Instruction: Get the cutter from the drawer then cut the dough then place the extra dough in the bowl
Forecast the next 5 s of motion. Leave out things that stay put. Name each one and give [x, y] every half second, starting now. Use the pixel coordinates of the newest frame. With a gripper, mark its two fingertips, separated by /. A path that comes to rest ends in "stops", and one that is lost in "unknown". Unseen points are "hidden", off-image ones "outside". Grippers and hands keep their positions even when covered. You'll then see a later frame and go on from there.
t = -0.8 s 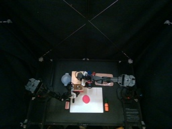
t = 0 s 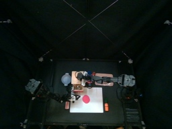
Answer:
left gripper: [80, 96]/[80, 97] [78, 98]/[79, 100] [76, 97]/[77, 99] [73, 94]/[73, 96] [71, 93]/[71, 94] [71, 93]/[71, 94] [71, 93]/[71, 94] [70, 92]/[70, 93] [70, 92]/[70, 93] stops
right gripper: [79, 79]/[79, 81] [79, 79]/[79, 81] [79, 81]/[79, 82] [78, 84]/[78, 86] [78, 86]/[78, 89] [78, 86]/[78, 89] [78, 86]/[78, 89] [78, 86]/[78, 89] [77, 87]/[77, 88] [77, 86]/[77, 87] [83, 88]/[83, 90]

